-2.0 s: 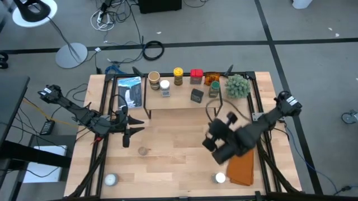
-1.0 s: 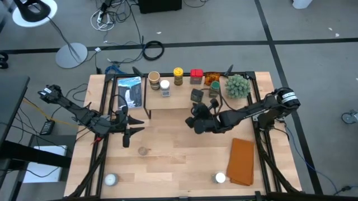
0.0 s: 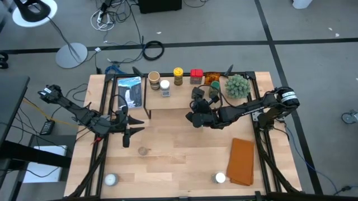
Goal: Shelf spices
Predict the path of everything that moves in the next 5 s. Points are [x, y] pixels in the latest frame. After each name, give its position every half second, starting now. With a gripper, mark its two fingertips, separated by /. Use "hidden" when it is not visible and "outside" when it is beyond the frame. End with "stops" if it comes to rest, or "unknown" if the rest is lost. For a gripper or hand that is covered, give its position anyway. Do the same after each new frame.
robot's right gripper: [195, 97]/[195, 97] [193, 101]/[193, 101] [204, 119]/[204, 119] [214, 132]/[214, 132] [205, 111]/[205, 111] [200, 102]/[200, 102] [196, 97]/[196, 97] [200, 98]/[200, 98] [205, 102]/[205, 102] [202, 96]/[202, 96] [204, 90]/[204, 90]

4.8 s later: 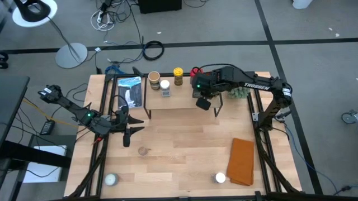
white-capped spice jar: [219, 178] [219, 178] [219, 178] [219, 178] [219, 178] [219, 178] [219, 178] [216, 176] [206, 170] [192, 156] [187, 153]
robot's right gripper: [204, 93]/[204, 93] [204, 91]/[204, 91] [205, 90]/[205, 90] [204, 92]/[204, 92] [215, 126]/[215, 126] [222, 166]/[222, 166] [239, 179]/[239, 179] [218, 183]/[218, 183] [213, 164]/[213, 164] [197, 143]/[197, 143] [205, 151]/[205, 151]

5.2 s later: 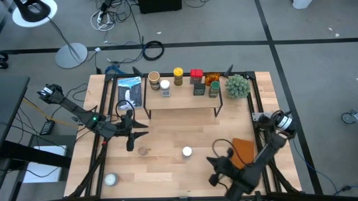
robot's left gripper: [148, 127]/[149, 132] [149, 126]/[149, 132] [149, 126]/[149, 131] [149, 126]/[149, 131] [149, 126]/[149, 131] [150, 128]/[151, 133] [150, 128]/[151, 133] [150, 128]/[151, 133] [151, 130]/[152, 135] [156, 132]/[156, 137] [159, 133]/[160, 138]
robot's right gripper: [206, 156]/[206, 156] [203, 160]/[203, 160] [182, 151]/[182, 151] [199, 145]/[199, 145] [193, 150]/[194, 145] [188, 159]/[192, 146] [187, 157]/[191, 145] [185, 159]/[190, 148] [185, 158]/[190, 148] stops

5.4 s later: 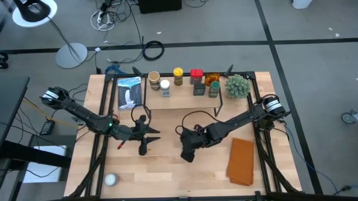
white-capped spice jar: hidden hidden hidden hidden [175, 124] [174, 123] [173, 124] [172, 125] [172, 126] [170, 122] [166, 112]
robot's left gripper: [160, 132]/[161, 137] [161, 130]/[162, 135] [170, 131]/[172, 142] [173, 122]/[178, 133] [171, 120]/[177, 130] [172, 122]/[176, 128] [172, 122]/[176, 128] [172, 122]/[176, 128] [172, 122]/[176, 129] [172, 122]/[176, 129] [164, 111]/[170, 116]
robot's right gripper: [183, 147]/[187, 141] [181, 137]/[185, 131] [178, 128]/[182, 122] [175, 125]/[180, 119] [171, 124]/[176, 118] [171, 124]/[176, 118] [171, 126]/[176, 118] [170, 126]/[177, 117] [170, 126]/[177, 115] [171, 125]/[178, 111] [197, 119]/[208, 107]

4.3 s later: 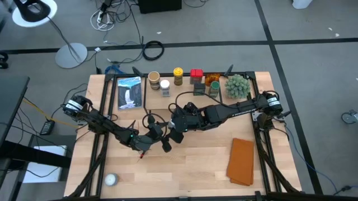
white-capped spice jar: [172, 126] [168, 116] [165, 104] [164, 100] stops
robot's left gripper: [172, 122]/[176, 129] [168, 117]/[173, 123] [163, 102]/[170, 105] [163, 101]/[170, 103] [162, 101]/[169, 103] [162, 100]/[170, 102] [162, 99]/[170, 101] [161, 99]/[172, 102] [159, 99]/[171, 103] [156, 100]/[168, 106] [153, 111]/[164, 121]
robot's right gripper: [169, 128]/[177, 114] [181, 121]/[190, 107] [208, 129]/[220, 118] [211, 137]/[223, 126] [211, 138]/[223, 127] [211, 138]/[223, 127] [211, 139]/[223, 128] [211, 140]/[223, 129] [211, 141]/[223, 130] stops

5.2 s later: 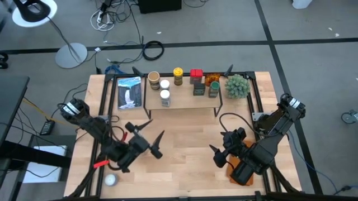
robot's left gripper: [153, 119]/[164, 129] [163, 142]/[169, 156] [178, 147]/[177, 161] [153, 137]/[154, 149] [143, 139]/[144, 150] [140, 143]/[143, 152] [141, 146]/[143, 156] [144, 148]/[146, 155] [153, 145]/[154, 151] [169, 121]/[170, 128] [181, 99]/[182, 106]
robot's right gripper: [211, 145]/[221, 133] [207, 146]/[218, 133] [202, 149]/[211, 136] [200, 148]/[210, 134] [196, 150]/[205, 139] [199, 160]/[206, 149] stops

